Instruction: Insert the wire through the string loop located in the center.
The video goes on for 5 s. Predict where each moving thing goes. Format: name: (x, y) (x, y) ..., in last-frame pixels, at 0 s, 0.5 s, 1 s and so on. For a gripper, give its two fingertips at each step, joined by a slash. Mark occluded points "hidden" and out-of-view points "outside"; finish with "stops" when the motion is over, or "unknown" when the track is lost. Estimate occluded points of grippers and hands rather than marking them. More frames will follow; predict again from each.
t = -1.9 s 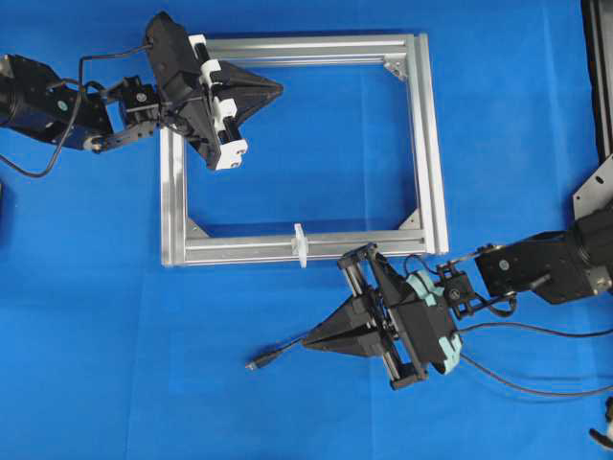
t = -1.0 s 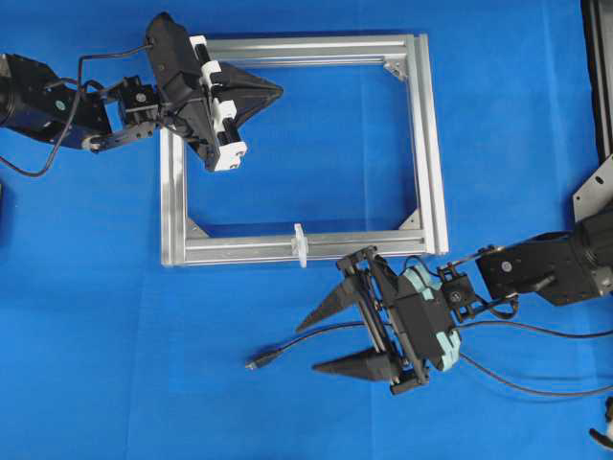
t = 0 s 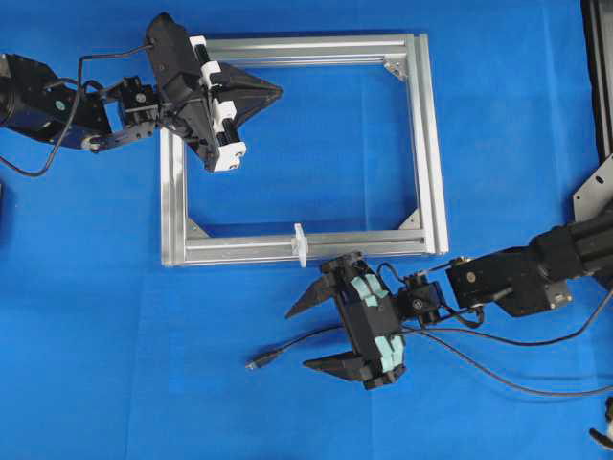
black wire with USB plug: (433, 340) (433, 340) (432, 340) (432, 339) (434, 337) (434, 336) (434, 336) (434, 336) (453, 323) (477, 306) (475, 277)
robot's right gripper: (304, 371)/(288, 316) (304, 361)/(293, 323) (299, 342)/(299, 341) (300, 343)/(299, 342) (305, 343)/(305, 341) (305, 343)/(305, 341) (306, 343)/(305, 341) (305, 343)/(305, 341) (334, 332)/(333, 331) (383, 314)/(382, 312) (376, 279)/(375, 278)

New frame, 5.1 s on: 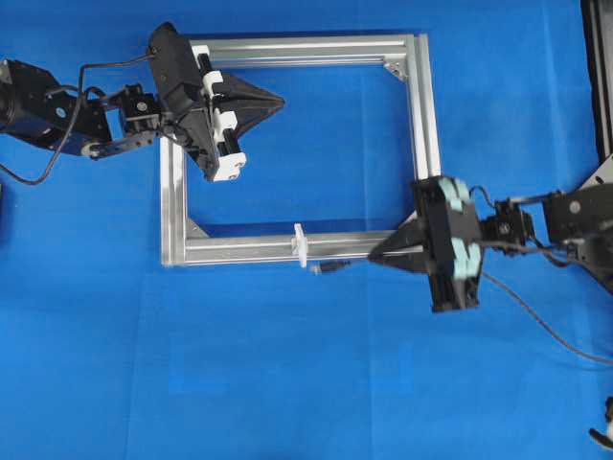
black wire with USB plug: (474, 271) (473, 265) (472, 259) (471, 255) (471, 255) (471, 255) (471, 255) (458, 261) (438, 271) stops
robot's left gripper: (277, 108)/(278, 112) (277, 108)/(278, 112) (277, 108)/(278, 112) (277, 108)/(278, 112) (277, 108)/(278, 112) (277, 108)/(278, 112) (277, 108)/(278, 112) (277, 109)/(278, 113) (277, 108)/(278, 112) (280, 127)/(281, 131) (275, 229)/(274, 233)
robot's right gripper: (373, 263)/(372, 261) (369, 234)/(369, 232) (369, 234)/(369, 232) (369, 234)/(369, 232) (369, 234)/(369, 232) (369, 234)/(369, 232) (369, 234)/(369, 232) (343, 237)/(343, 235) (311, 240)/(311, 238) stops

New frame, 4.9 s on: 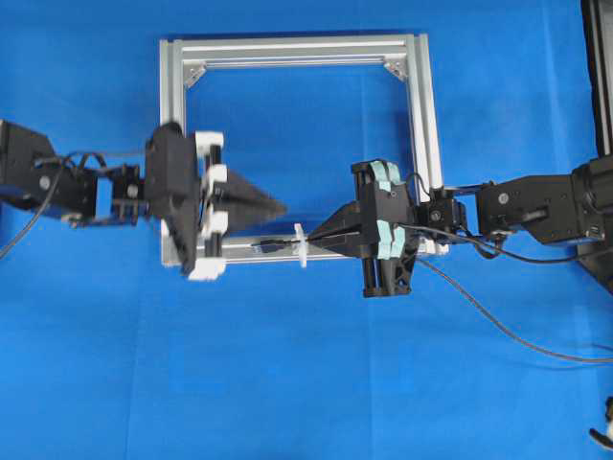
robot's left gripper: (276, 210)/(276, 215) (272, 251)/(271, 256) (274, 241)/(274, 246) (280, 209)/(276, 275) (279, 214)/(275, 280) (275, 225)/(270, 288) (274, 226)/(269, 289) (275, 226)/(269, 289) (275, 229)/(270, 285) (271, 250)/(271, 260) (272, 250)/(271, 260)

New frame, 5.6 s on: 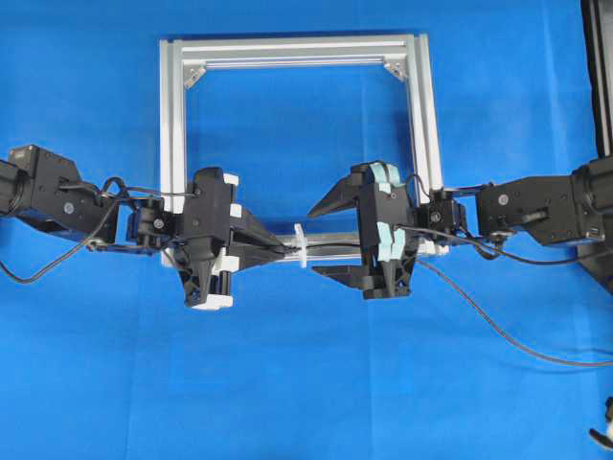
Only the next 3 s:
black wire with USB plug: (439, 274) (413, 283) (387, 291) (362, 300) (364, 302) (370, 305) (370, 305)
robot's left gripper: (274, 250)/(274, 260) (219, 245)/(218, 255) (149, 246)/(147, 256) (129, 240)/(127, 250) (131, 215)/(123, 265) (134, 205)/(124, 269) (127, 192)/(116, 259)
robot's right gripper: (311, 274)/(310, 208) (311, 275)/(311, 209) (311, 275)/(311, 209) (311, 275)/(310, 209) (313, 275)/(312, 209) (314, 275)/(314, 209) (325, 269)/(324, 197)

